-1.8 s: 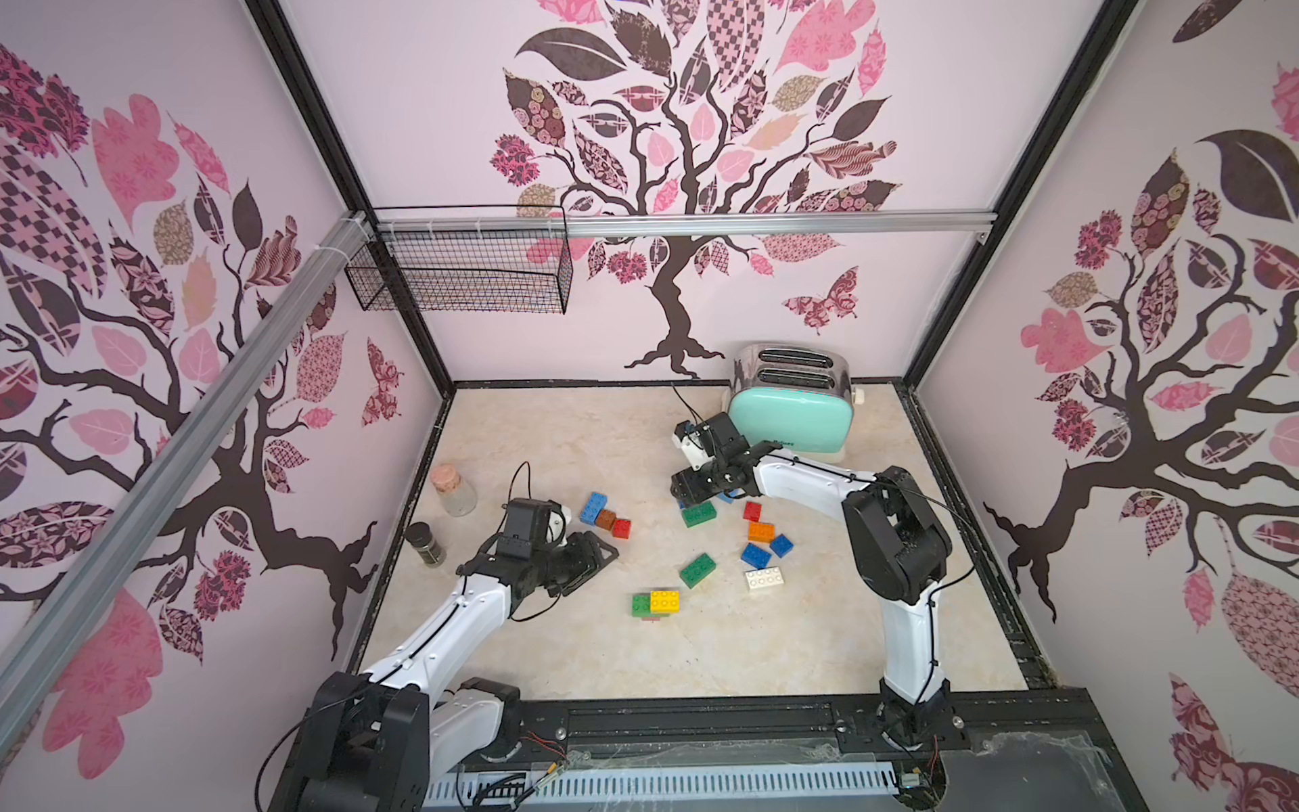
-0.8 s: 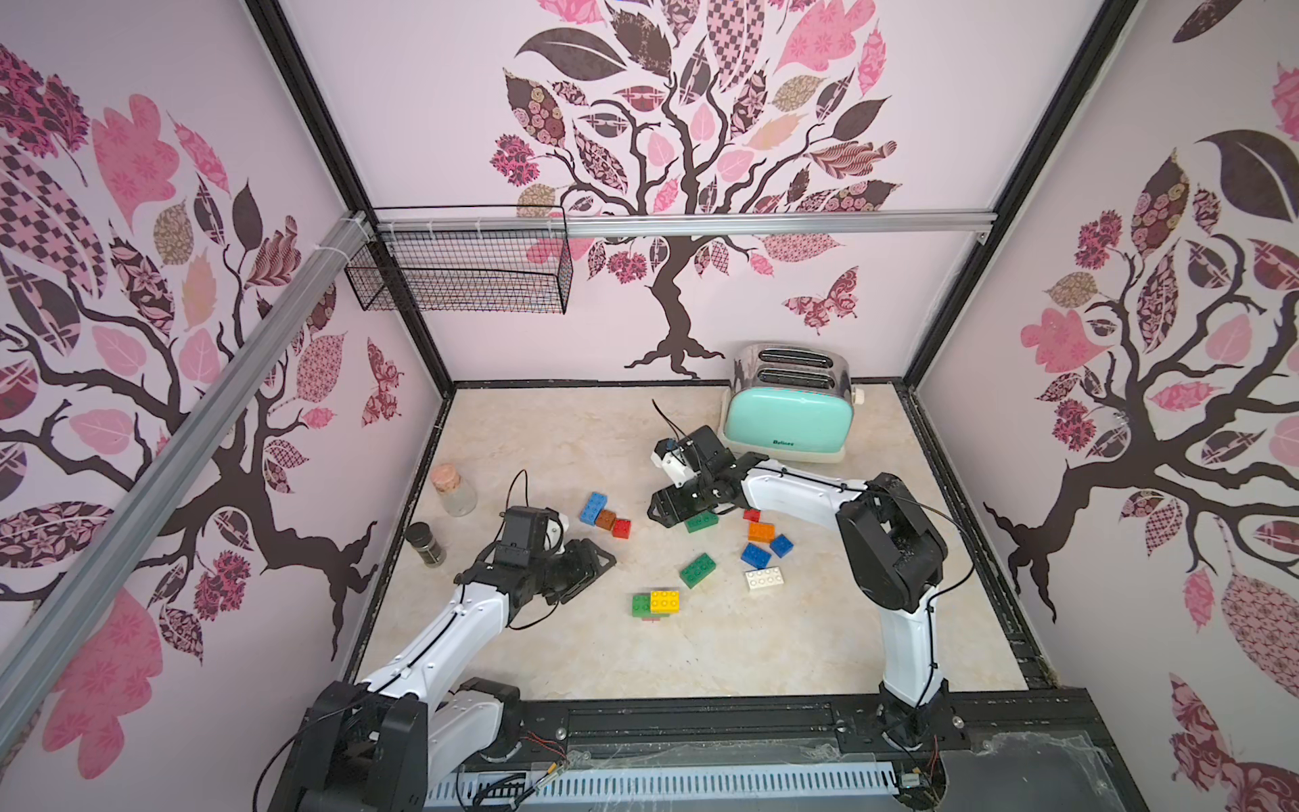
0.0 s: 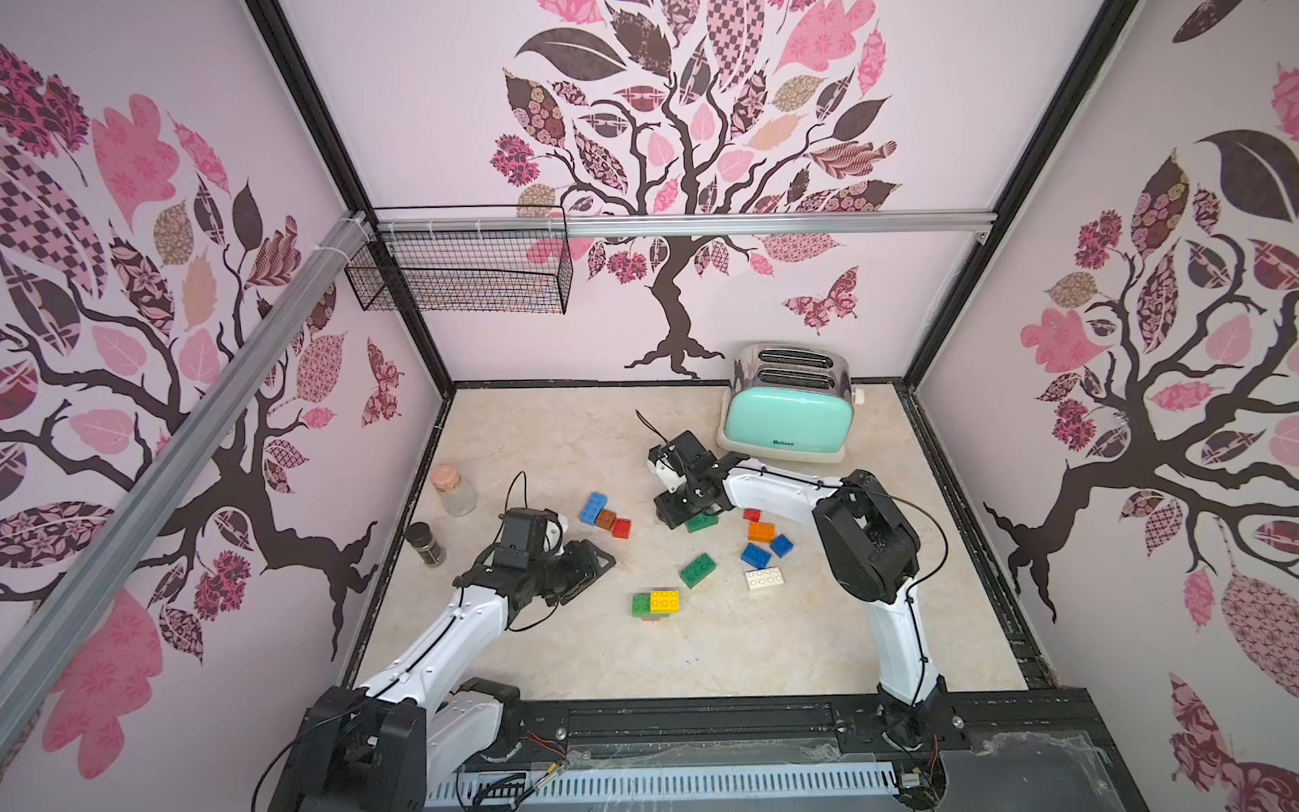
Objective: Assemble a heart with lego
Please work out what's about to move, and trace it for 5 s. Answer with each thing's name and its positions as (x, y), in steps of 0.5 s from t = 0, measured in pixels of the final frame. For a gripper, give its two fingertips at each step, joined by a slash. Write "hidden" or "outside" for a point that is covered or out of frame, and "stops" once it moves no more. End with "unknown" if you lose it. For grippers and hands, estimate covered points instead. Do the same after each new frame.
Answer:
blue lego brick: hidden hidden hidden (647, 542) (639, 576) (635, 597) stops
left gripper: (615, 558)/(605, 570) (615, 558)/(605, 570) (615, 558)/(605, 570) (600, 557)/(589, 570) (585, 554)/(573, 569) stops
right gripper: (660, 516)/(672, 528) (660, 516)/(672, 528) (660, 518)/(674, 530) (656, 529)/(658, 544) (650, 572)/(645, 590) (647, 595)/(643, 613) stops

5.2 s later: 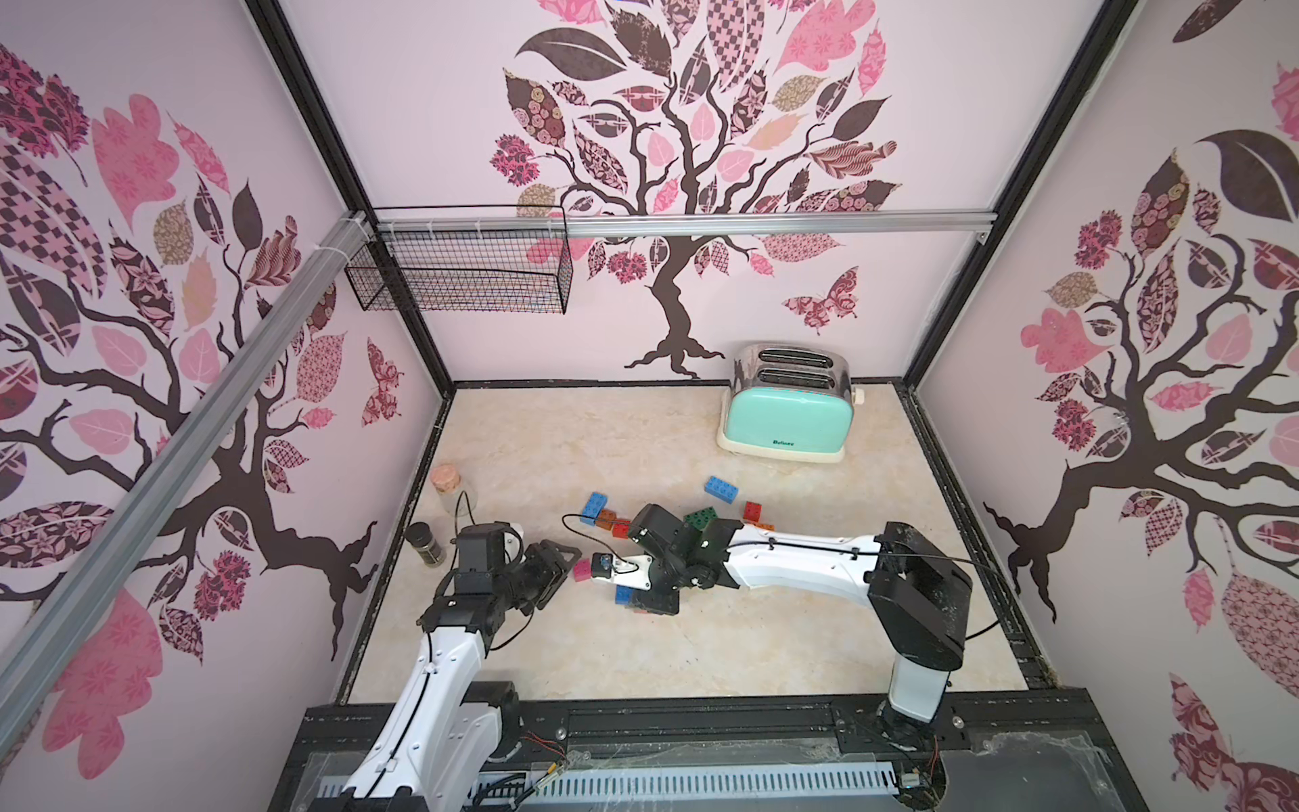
long green lego brick: hidden hidden hidden (696, 570) (696, 570) (696, 570) (698, 567) (711, 588) (712, 592) (712, 591) hidden
left gripper: (581, 552)/(568, 568) (581, 552)/(568, 568) (585, 554)/(572, 570) (602, 565)/(590, 581) (607, 568)/(595, 585) (607, 568)/(595, 585) (607, 568)/(595, 585) (609, 570)/(596, 586) (612, 572)/(598, 590) stops
right gripper: (639, 591)/(635, 609) (639, 593)/(635, 611) (639, 593)/(633, 613) (697, 564)/(705, 583) (694, 579)/(717, 591) (691, 575)/(713, 587) (697, 566)/(709, 583) (711, 582)/(710, 604) stops

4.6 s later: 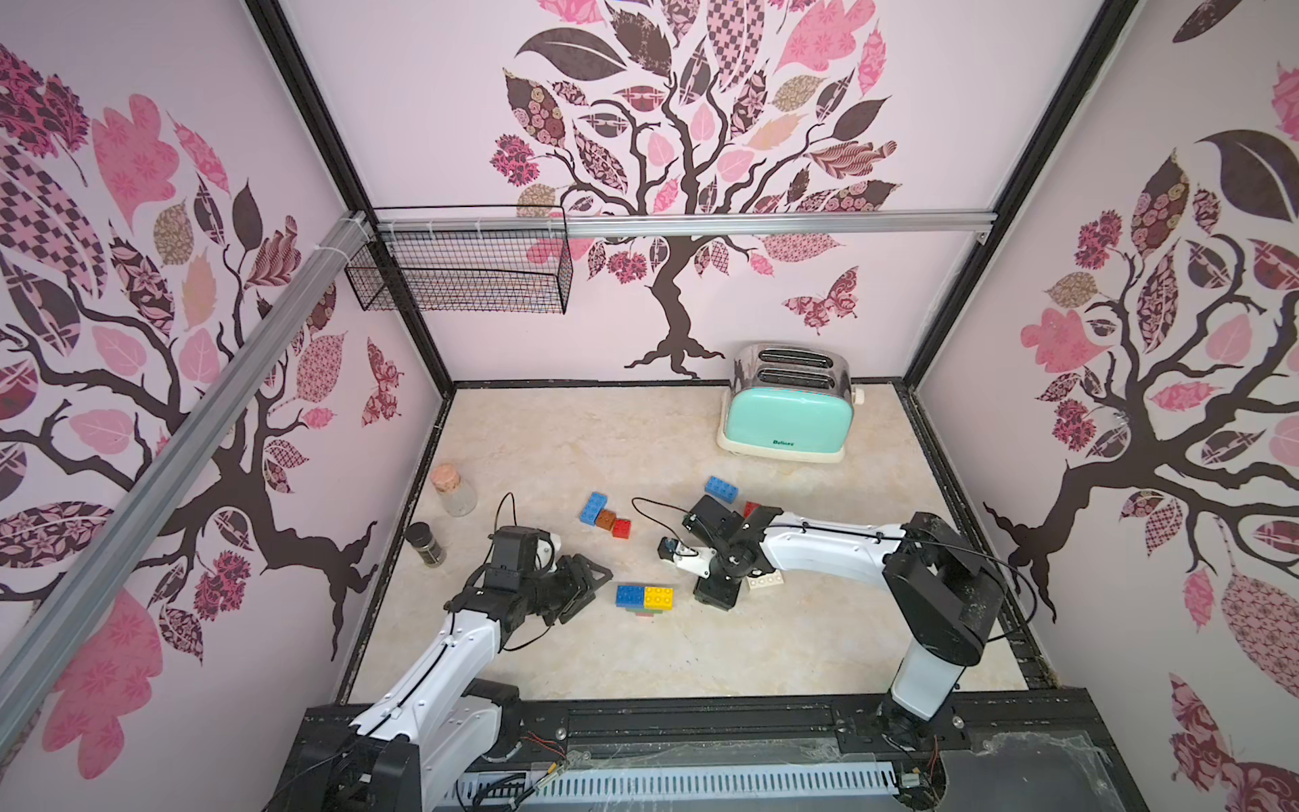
left gripper: (613, 572)/(599, 591) (620, 580)/(605, 600) (626, 587)/(612, 607) (631, 588)/(616, 607) (633, 589)/(620, 607) (633, 589)/(621, 607) (633, 589)/(621, 607) (633, 589)/(621, 607) (631, 589)/(619, 607) (629, 589)/(617, 609) (621, 591)/(609, 611)
right gripper: (710, 585)/(704, 605) (709, 581)/(704, 602) (704, 578)/(700, 599) (681, 577)/(677, 597) (666, 578)/(663, 599) (662, 583)/(660, 603) stops

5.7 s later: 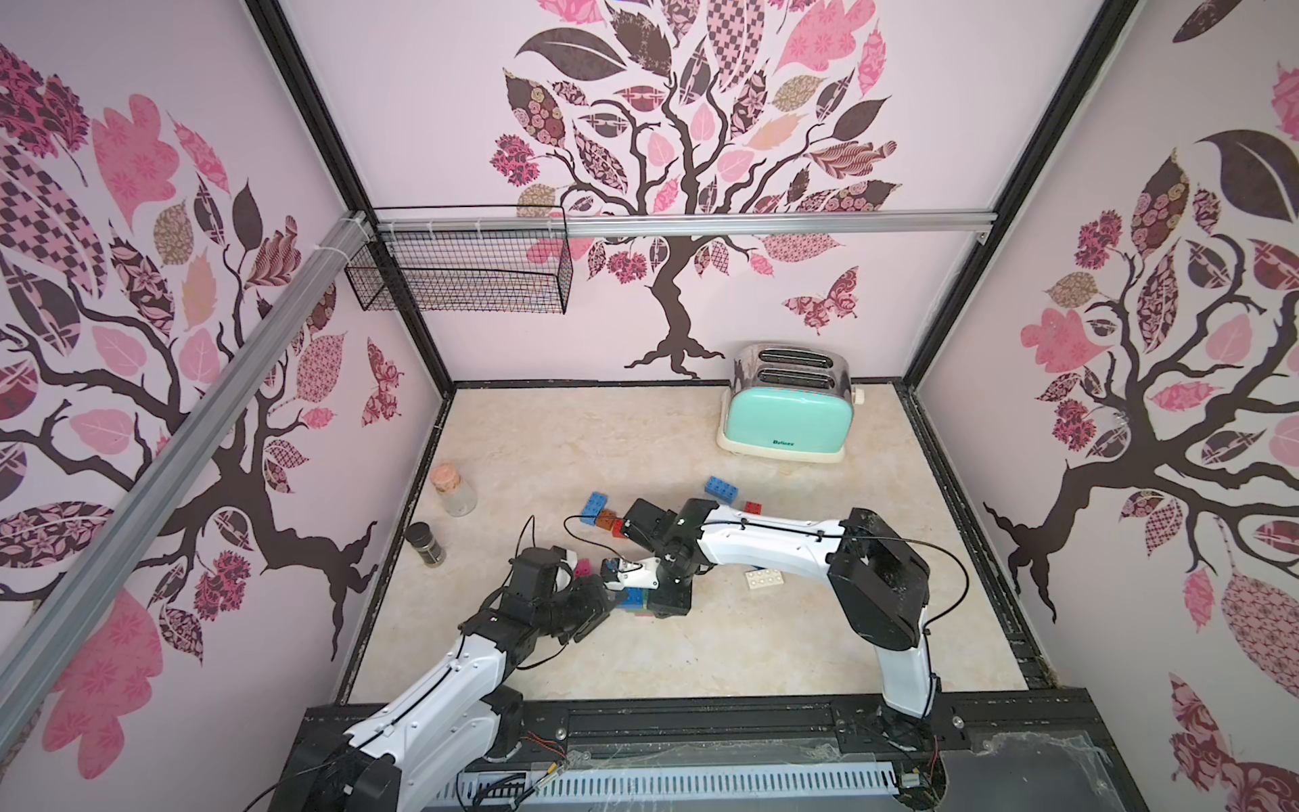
long green lego brick: hidden hidden hidden (700, 520) (700, 520) (700, 520) hidden (693, 538) (693, 537) (694, 535) (670, 528)
left gripper: (621, 591)/(609, 611) (619, 585)/(607, 605) (615, 572)/(603, 590) (611, 566)/(601, 583) (612, 566)/(601, 582) (613, 566)/(601, 581) (613, 567)/(601, 582) (613, 569)/(601, 585) (613, 570)/(601, 587) (612, 569)/(600, 585) (596, 564)/(584, 580)
right gripper: (662, 591)/(660, 613) (657, 583)/(655, 604) (667, 549)/(665, 569) (685, 509)/(685, 527) (687, 511)/(688, 529) (691, 525)/(690, 544) (693, 534)/(692, 554) (699, 533)/(693, 551) (700, 534)/(694, 552) (702, 533)/(696, 551) (681, 526)/(675, 544)

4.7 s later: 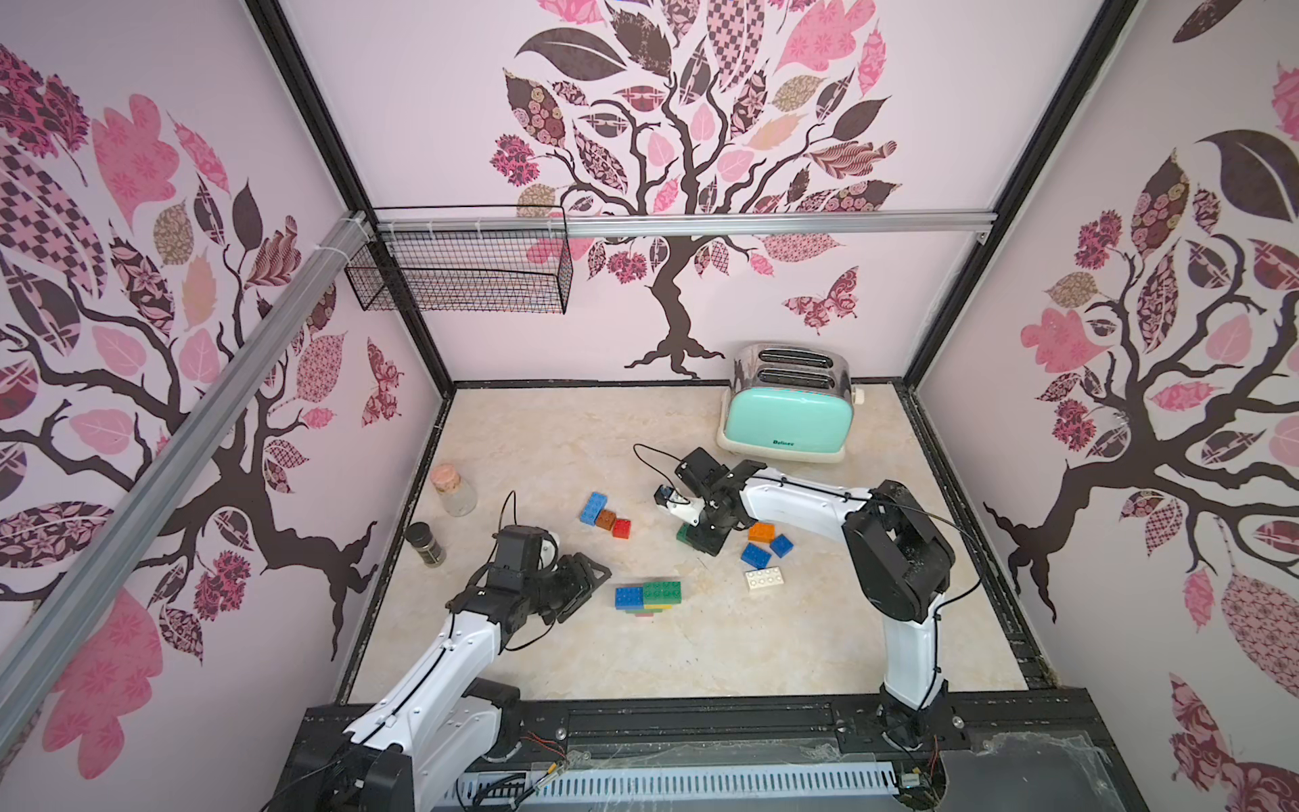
long green lego brick: (694, 534) (656, 536) (625, 586) stops
left gripper: (611, 568)/(599, 585) (588, 562)/(576, 579) (574, 562)/(564, 579) stops
right gripper: (702, 532)/(696, 550) (668, 533)/(662, 551) (639, 579)/(635, 599) (636, 585)/(631, 605) (637, 588)/(633, 608) (638, 588)/(634, 610) (639, 587)/(635, 608) (638, 589)/(634, 611) (642, 589)/(638, 612) (645, 592)/(641, 615) (645, 547)/(641, 566)

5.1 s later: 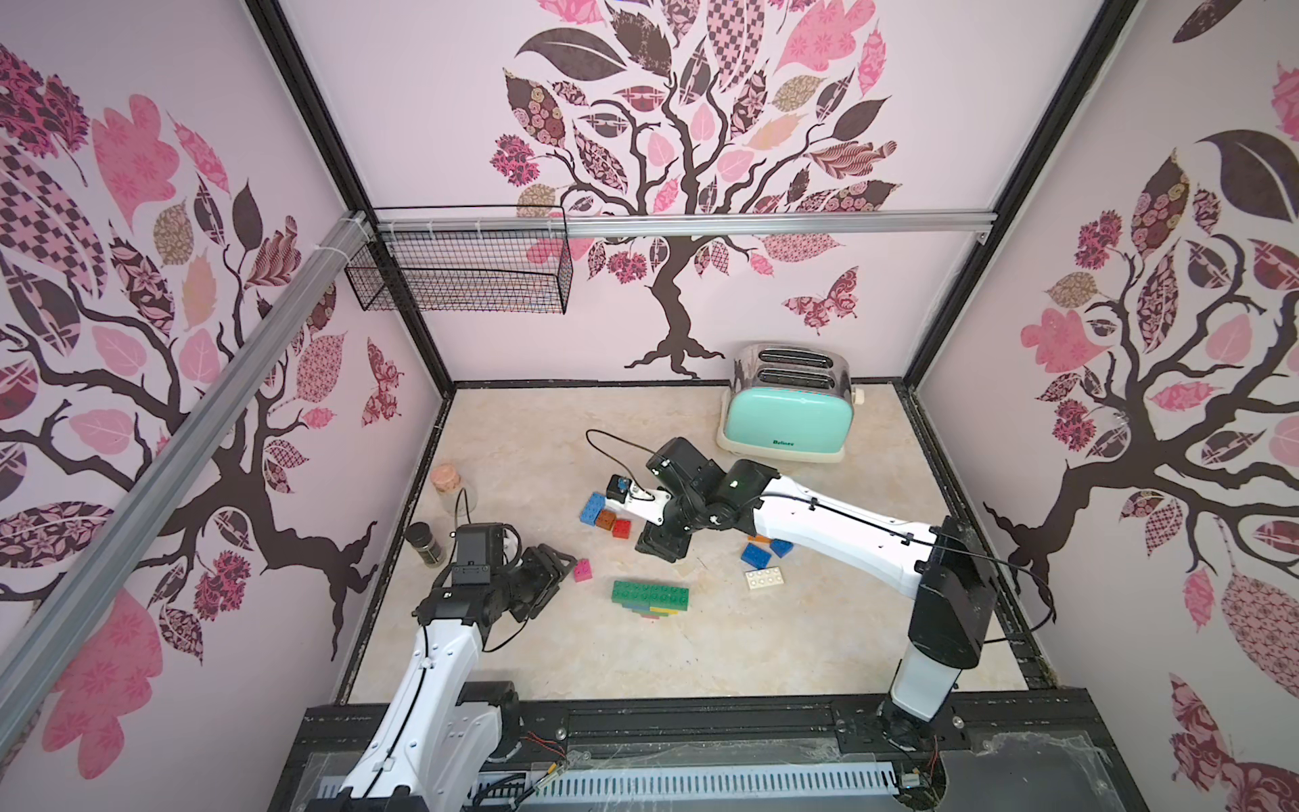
small red lego brick: (621, 528) (621, 528) (627, 531) (633, 533) (639, 536) (692, 552) hidden hidden hidden hidden (664, 568)
left gripper: (576, 558)/(564, 577) (576, 552)/(564, 572) (577, 551)/(565, 572) (578, 551)/(566, 571) (578, 550)/(566, 570) (597, 558)/(582, 577) (597, 558)/(582, 579) (597, 561)/(581, 583) (600, 564)/(583, 587) (613, 571)/(595, 594) (635, 582)/(615, 603)
right gripper: (645, 536)/(641, 554) (633, 526)/(631, 542) (638, 528)/(636, 544) (643, 530)/(641, 546) (647, 532)/(645, 548) (696, 546)/(692, 564) (694, 548)/(690, 564) (692, 545)/(688, 564) (692, 543)/(688, 561) (688, 547)/(684, 565) (678, 559)/(672, 578)

